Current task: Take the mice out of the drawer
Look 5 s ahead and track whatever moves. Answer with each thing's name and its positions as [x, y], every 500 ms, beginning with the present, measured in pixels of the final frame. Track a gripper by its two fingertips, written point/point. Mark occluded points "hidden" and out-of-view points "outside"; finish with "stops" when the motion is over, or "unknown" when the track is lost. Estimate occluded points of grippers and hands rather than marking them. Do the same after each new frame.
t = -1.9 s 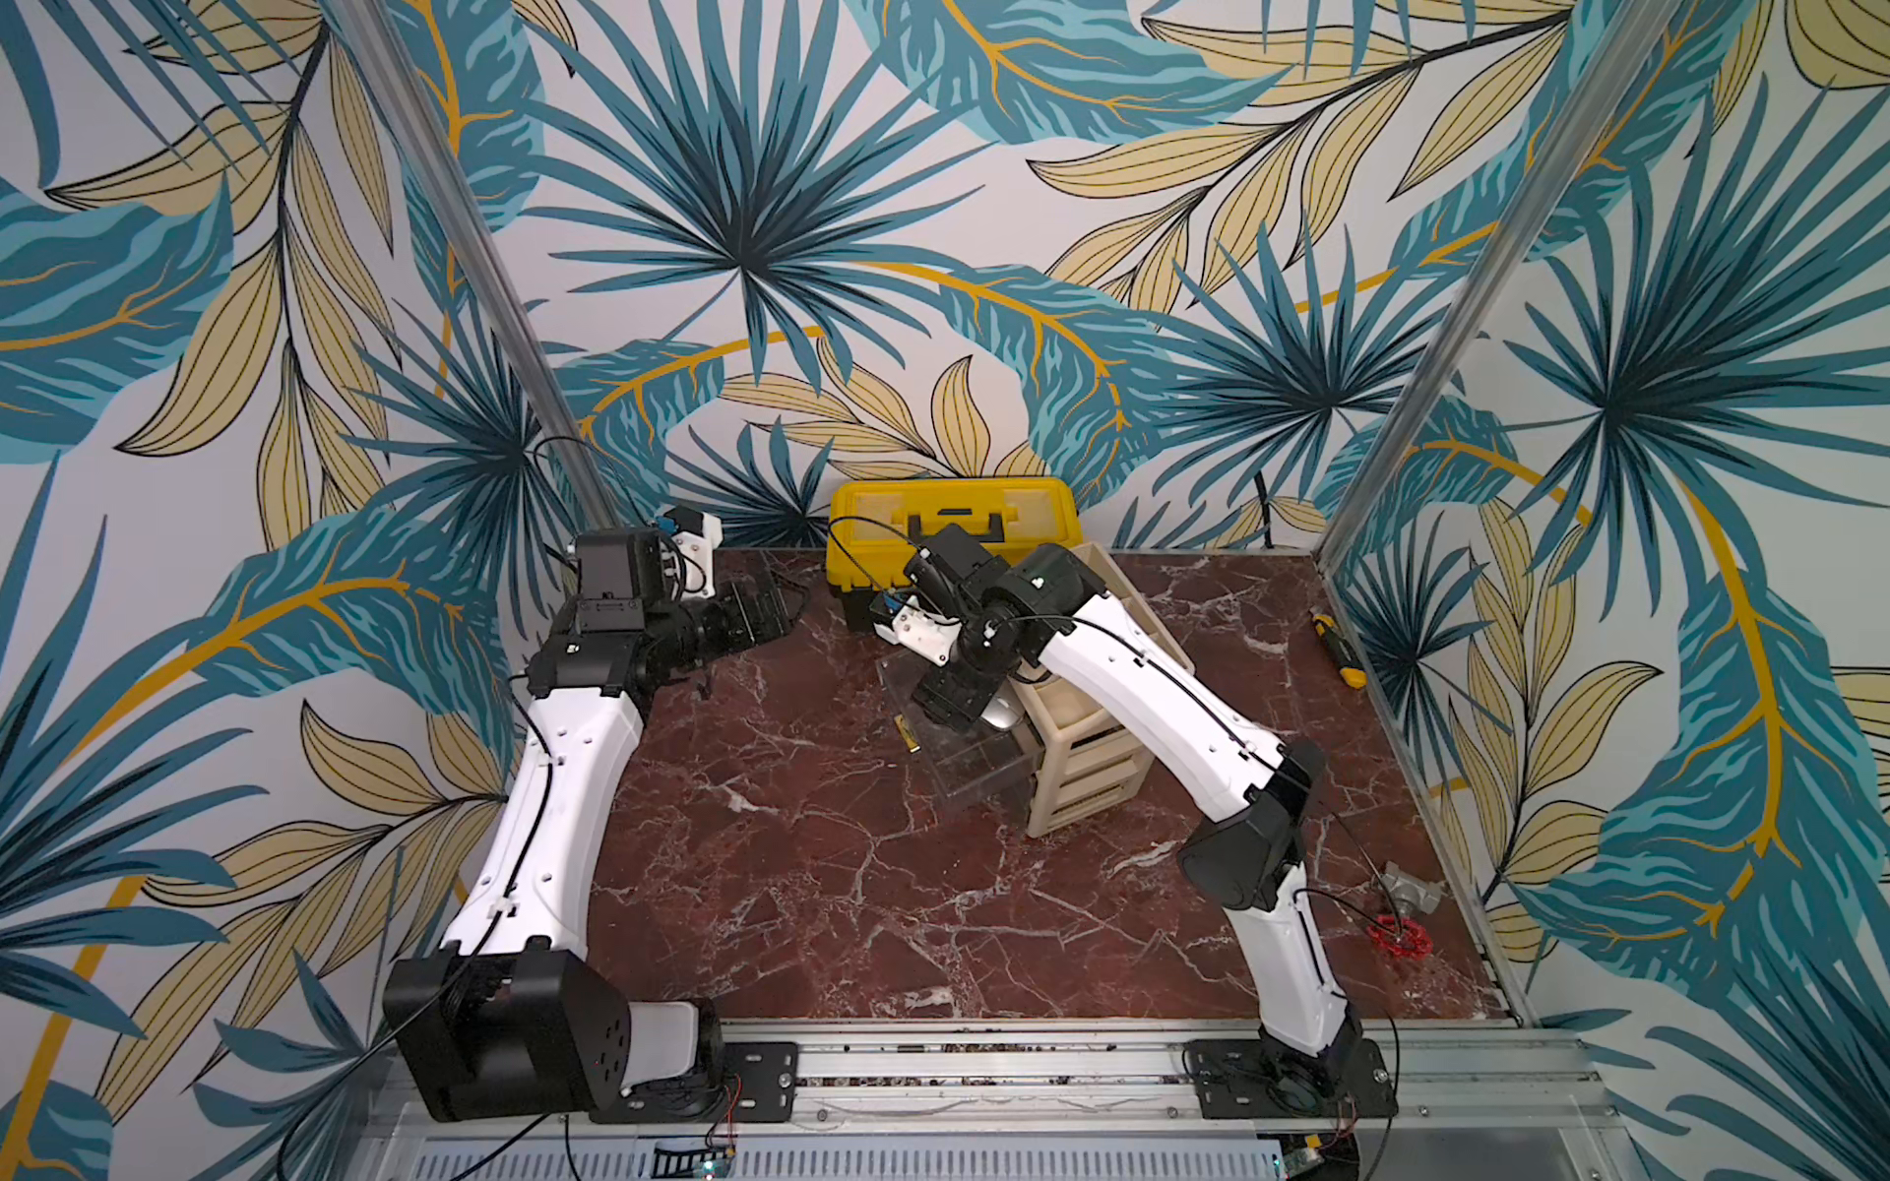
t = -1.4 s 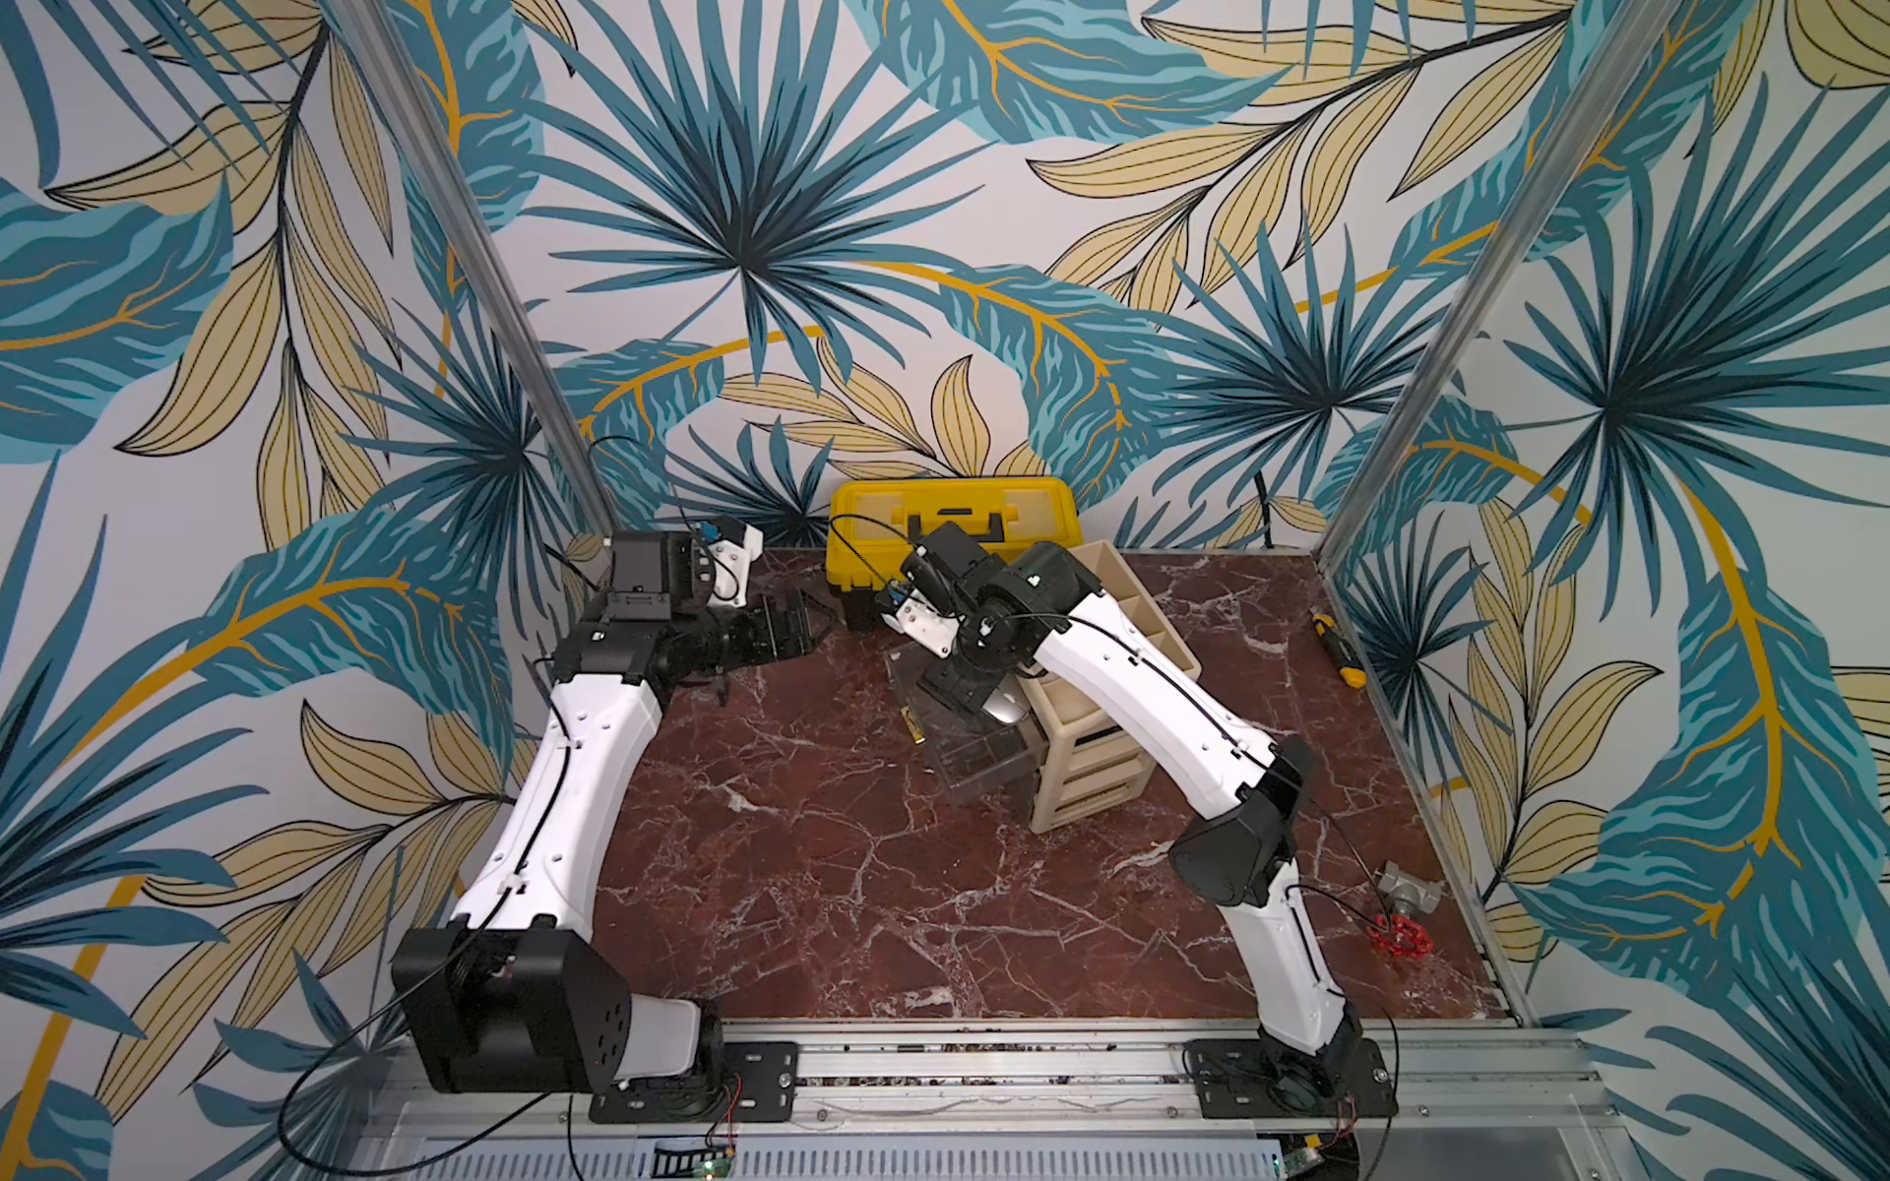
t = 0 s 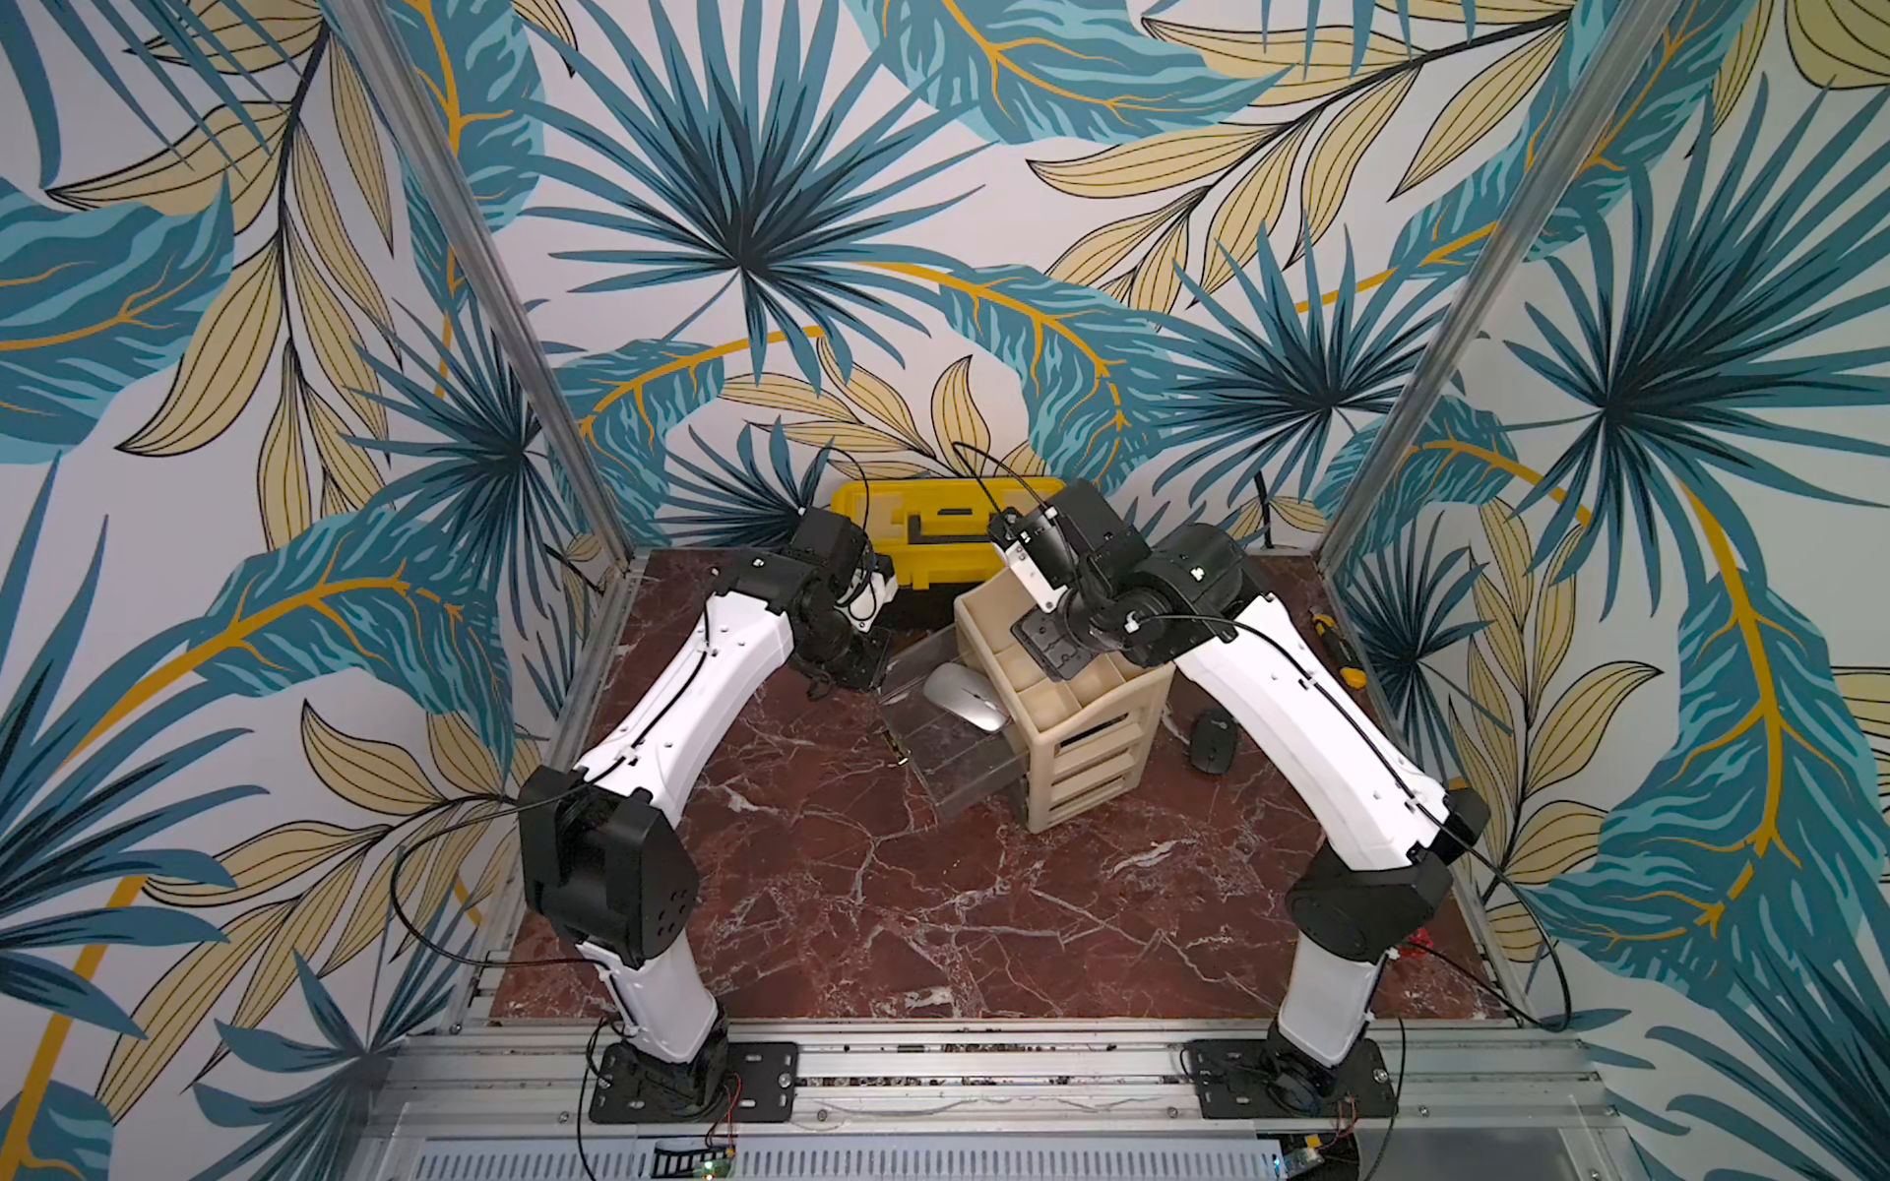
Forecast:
left gripper: [874, 691]/[883, 667] [861, 697]/[872, 674] [861, 693]/[873, 666] [858, 667]/[869, 626] [869, 668]/[881, 628] [901, 674]/[916, 637] [933, 679]/[951, 647] [942, 682]/[960, 650] [945, 673]/[963, 641] [936, 686]/[956, 653] [925, 701]/[945, 665]
right gripper: [1031, 655]/[1060, 682] [1039, 647]/[1066, 676] [1070, 624]/[1093, 653] [1111, 598]/[1132, 633] [1114, 618]/[1135, 650] stops

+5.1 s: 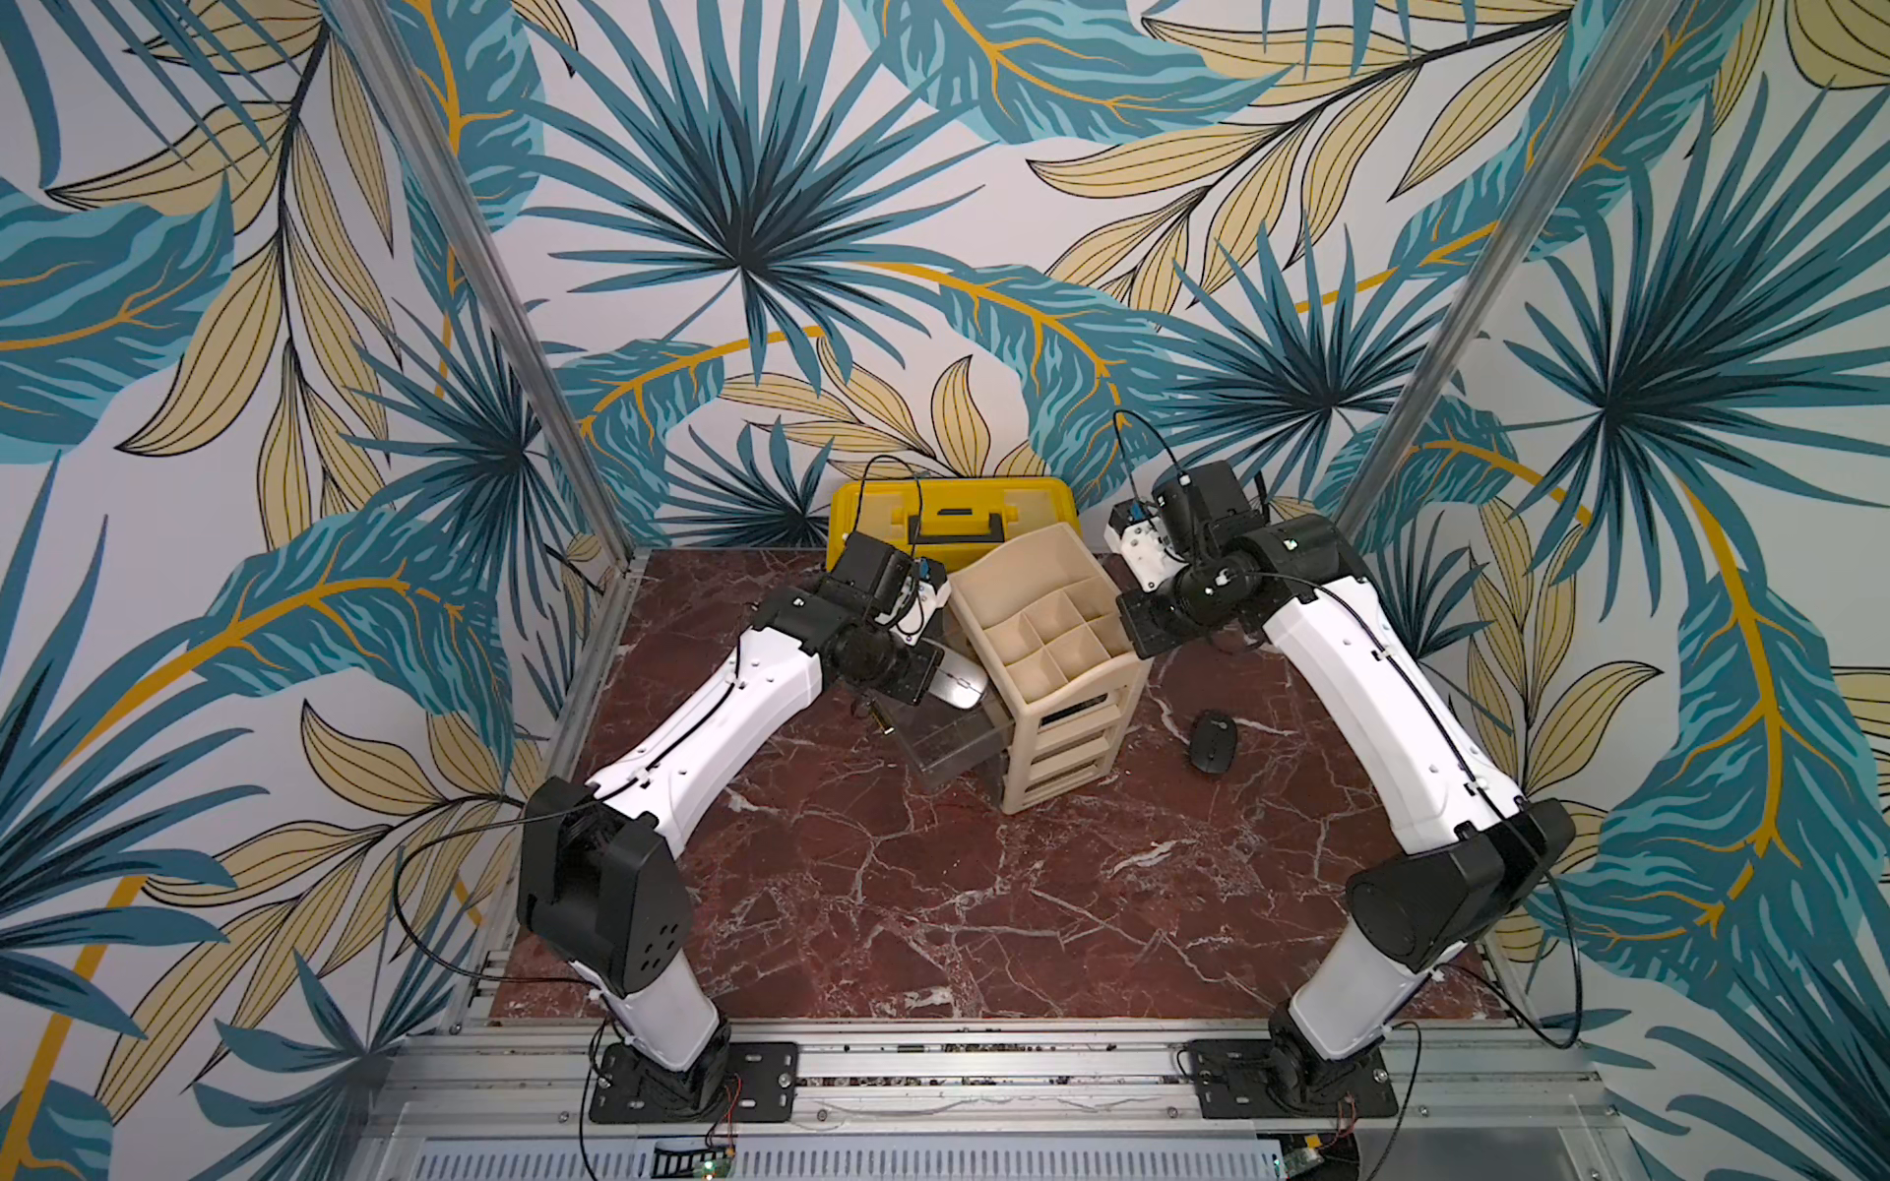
left gripper: [921, 706]/[942, 667] [926, 697]/[946, 662] [931, 684]/[949, 653] [935, 683]/[953, 654] [930, 688]/[951, 661] [912, 691]/[939, 667] [880, 620]/[892, 570] [838, 629]/[838, 582] [854, 650]/[854, 603] stops
right gripper: [1122, 626]/[1140, 658] [1122, 626]/[1140, 658] [1122, 626]/[1140, 658] [1122, 626]/[1140, 658] [1122, 626]/[1140, 658] [1119, 620]/[1140, 653] [1069, 558]/[1093, 599] [925, 638]/[955, 669] [889, 681]/[928, 696] [889, 692]/[936, 690] [891, 699]/[941, 688]

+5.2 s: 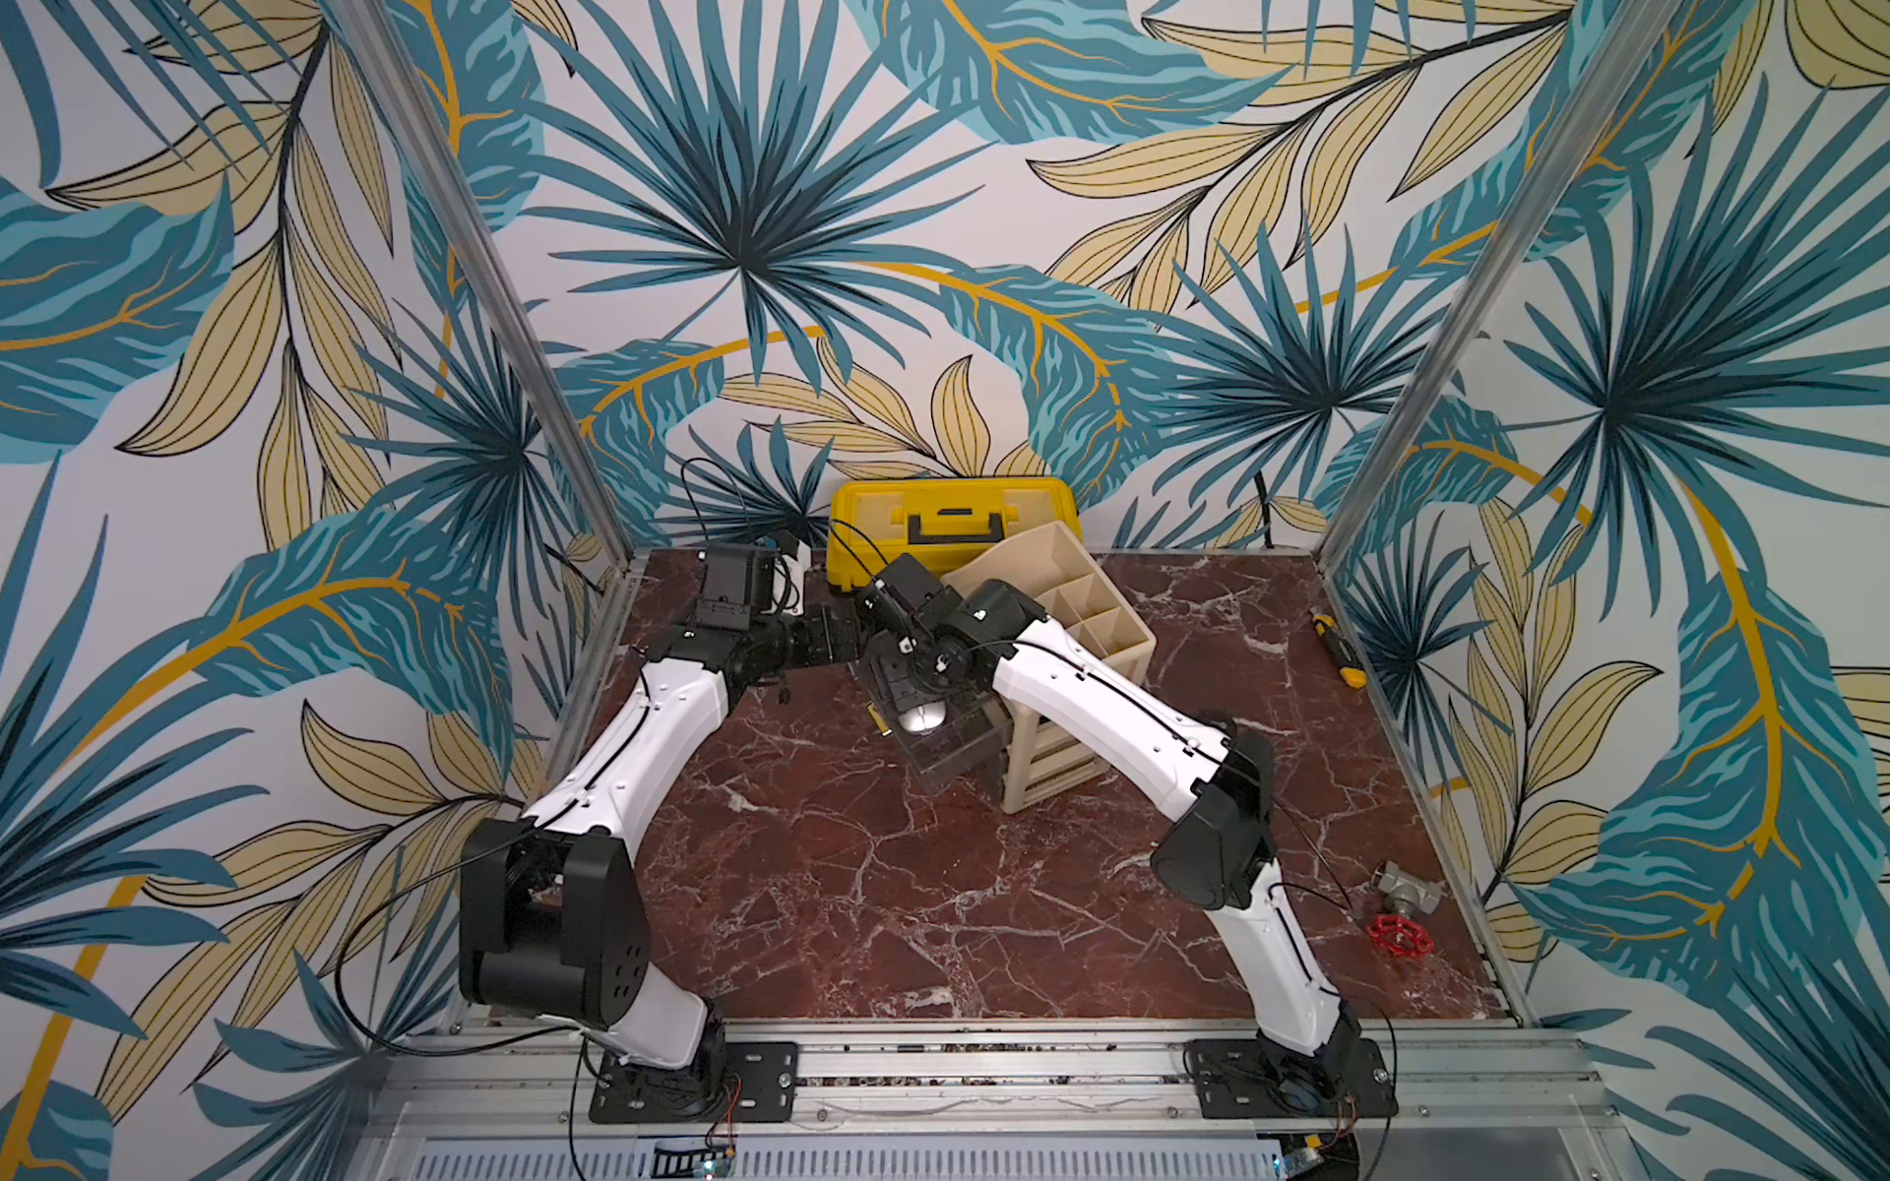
silver computer mouse: [916, 691] [921, 688] [930, 673] [988, 540] [1081, 595] [1177, 663] [1272, 731] [1275, 749] stops
left gripper: [868, 655]/[868, 611] [871, 655]/[868, 611] [871, 655]/[868, 611] [871, 653]/[868, 611] [871, 653]/[868, 611] [871, 653]/[868, 611] [871, 653]/[868, 611] [871, 653]/[868, 611] [862, 655]/[859, 614] [841, 669]/[839, 627] [820, 694]/[819, 651]
right gripper: [892, 700]/[942, 688] [898, 697]/[945, 682] [907, 682]/[954, 667] [968, 577]/[995, 559] [1059, 620]/[1094, 612] [1152, 675]/[1196, 676] [1246, 729]/[1298, 740] [1248, 732]/[1309, 748] [1232, 656]/[1272, 682] [1192, 567]/[1200, 603] [1146, 584]/[1153, 622]

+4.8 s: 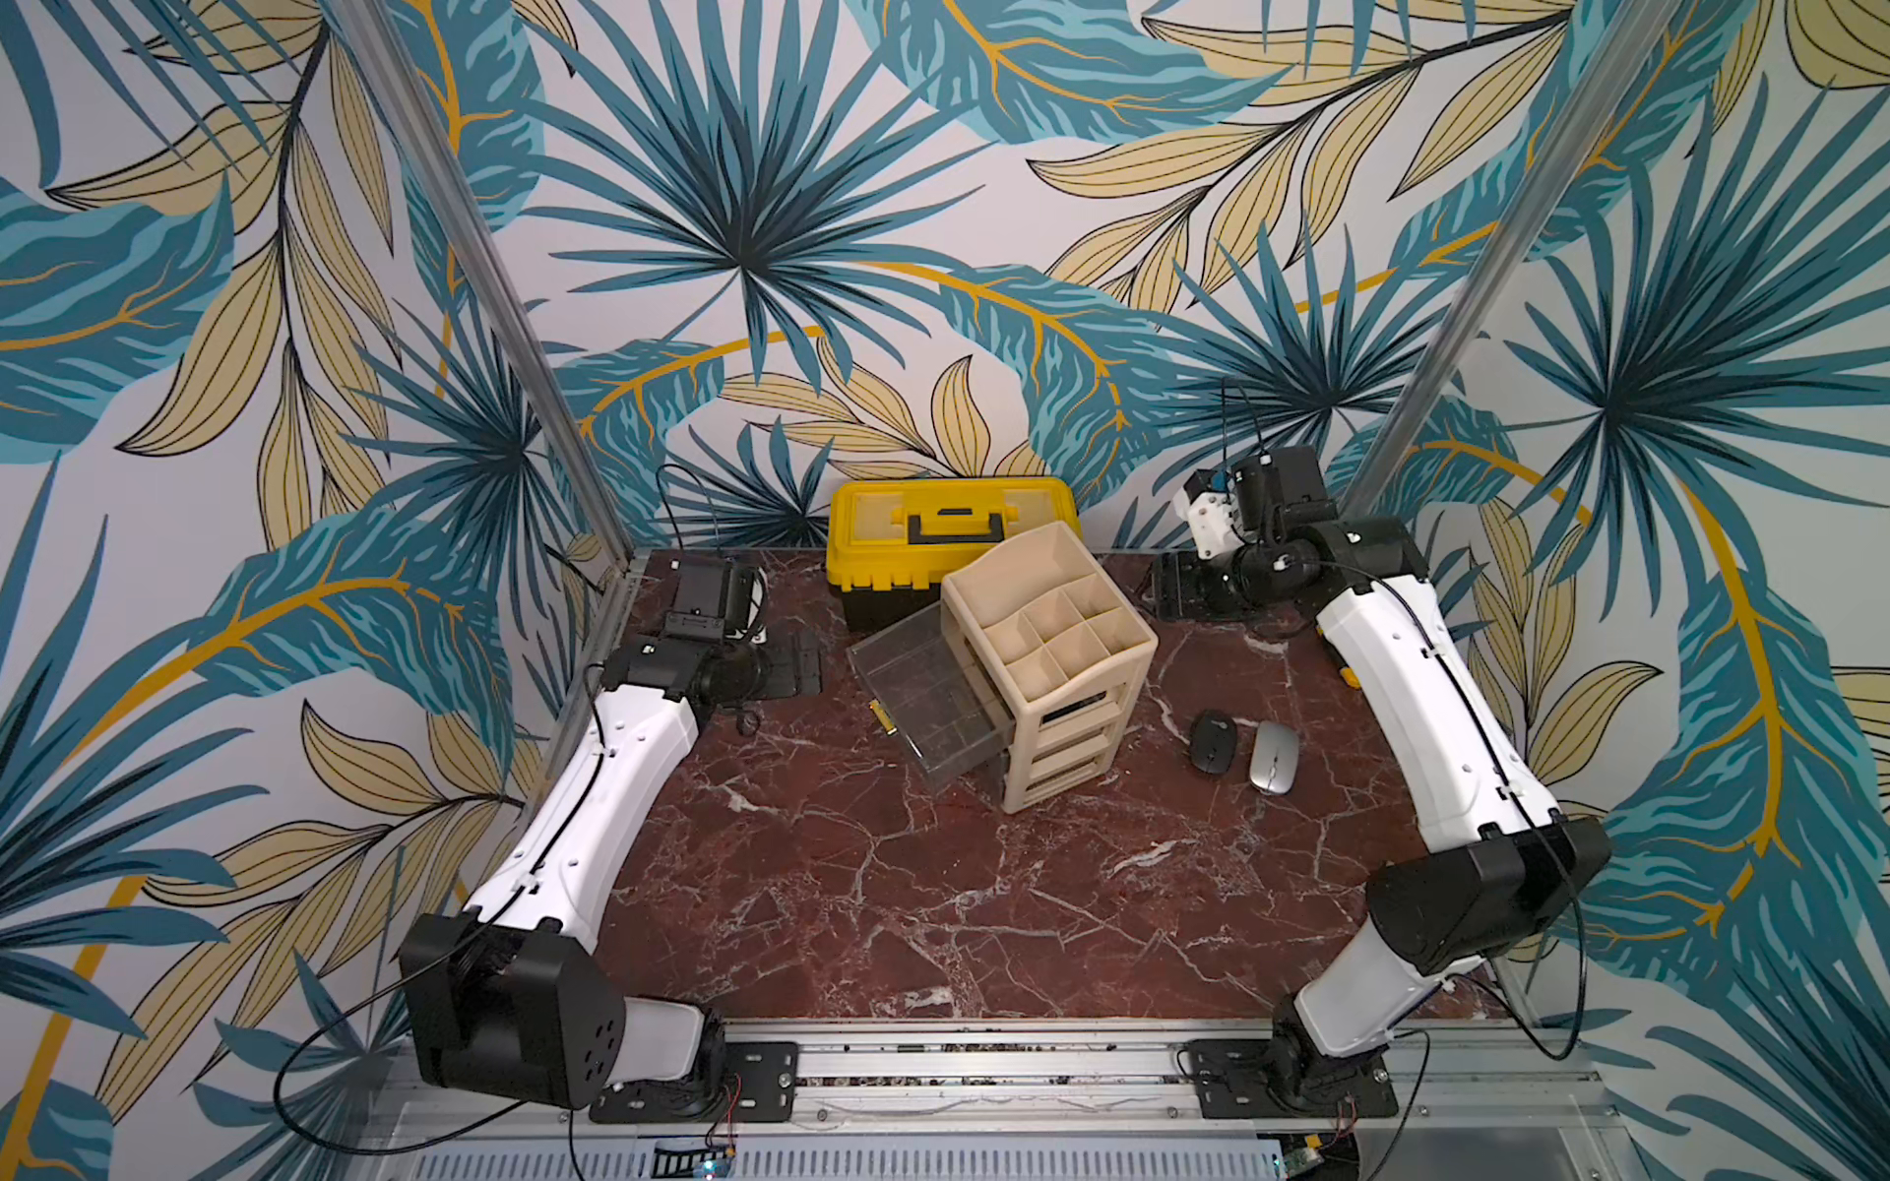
translucent gray drawer: [933, 694] [924, 694] [924, 694] [925, 694] [938, 691] [986, 678] [1013, 673] stops
left gripper: [821, 691]/[821, 647] [818, 700]/[815, 658] [830, 733]/[830, 691] [859, 748]/[859, 703] [881, 733]/[882, 690] [927, 713]/[933, 672] [952, 705]/[961, 664] [953, 708]/[958, 670] [952, 715]/[953, 682] [944, 721]/[943, 690] [908, 723]/[918, 683]

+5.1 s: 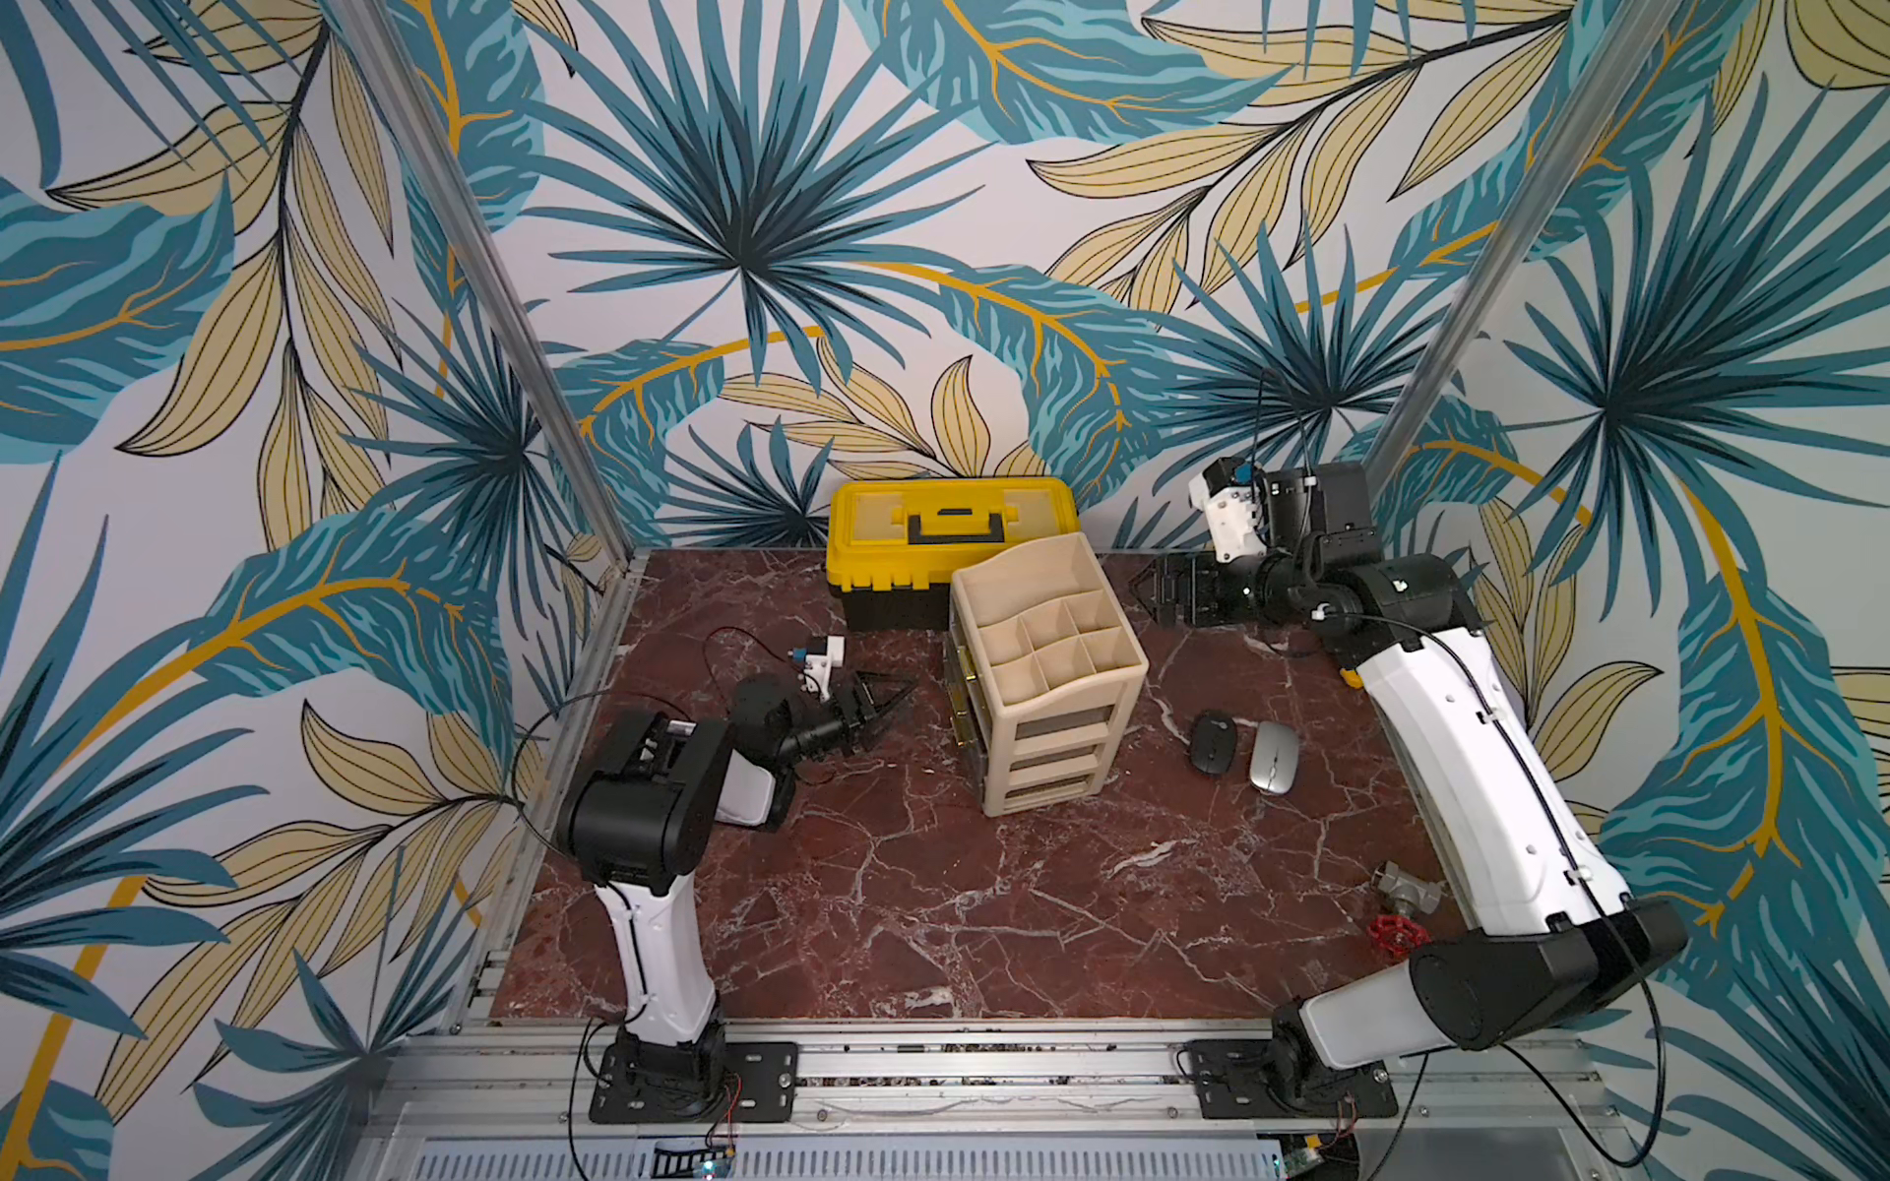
left gripper: [901, 723]/[912, 682] [940, 707]/[946, 677] [945, 707]/[948, 678] [945, 703]/[948, 676] [945, 703]/[948, 676] [945, 703]/[948, 676] [950, 704]/[953, 678] [958, 707]/[961, 683] [962, 711]/[964, 689] stops
right gripper: [1140, 576]/[1143, 620] [1134, 576]/[1137, 617] [1127, 585]/[1134, 622] [1111, 607]/[1127, 635] [1117, 618]/[1137, 646] stops

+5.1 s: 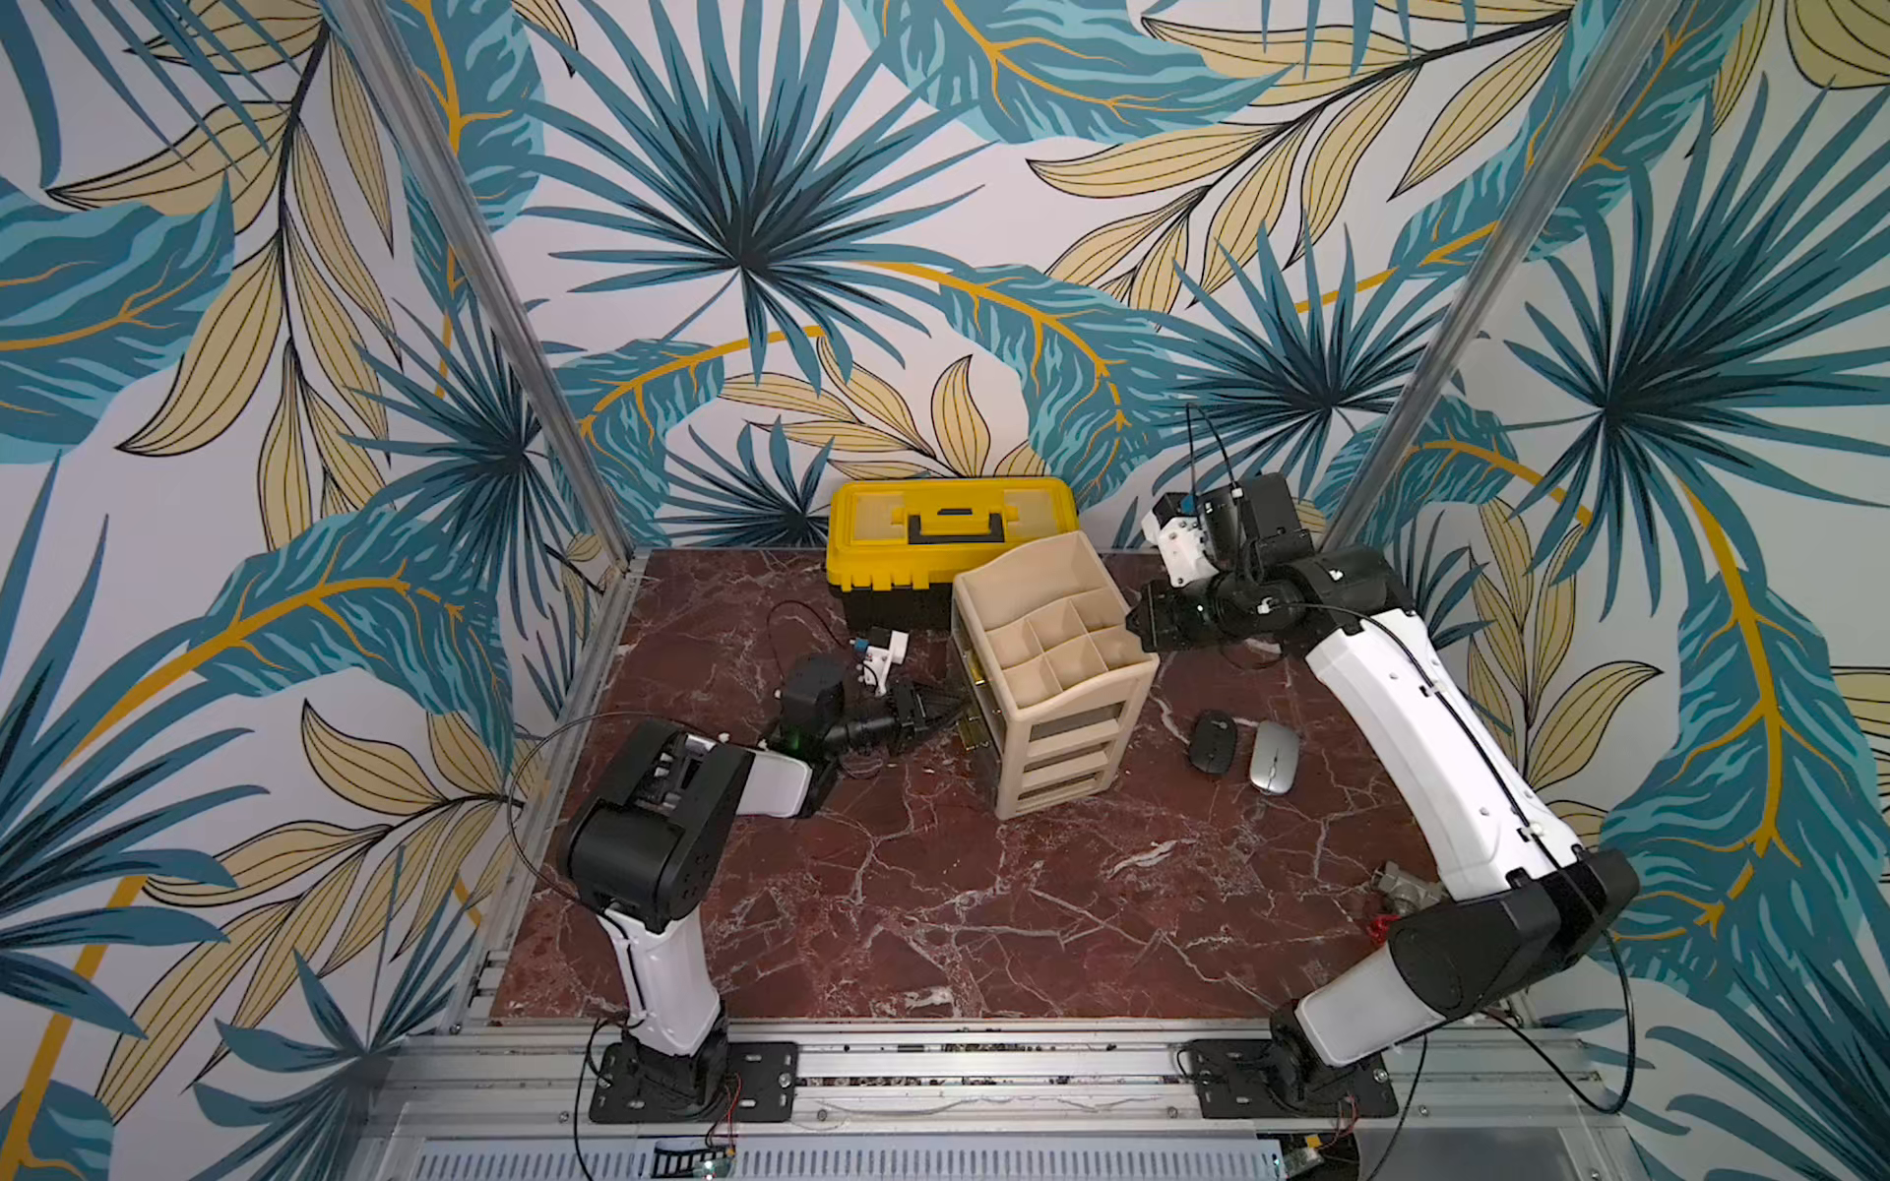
translucent gray drawer: [1031, 706] [1004, 717] [978, 729] [978, 732] [970, 737] [954, 740] [946, 740] [939, 738] [935, 733] [933, 725] [933, 717]
black computer mouse: hidden [981, 753] [963, 765] [965, 767] [963, 772] [944, 776] [934, 775] [927, 774] [925, 766] [926, 757] [927, 750]
left gripper: [972, 712]/[972, 703] [945, 726]/[945, 717] [918, 741]/[918, 732] [918, 746]/[918, 737] [921, 754]/[921, 745] [905, 763]/[905, 754] [895, 762]/[895, 753] [889, 759]/[889, 750] [887, 750]/[887, 739] [886, 737]/[885, 724] [886, 726]/[883, 712]

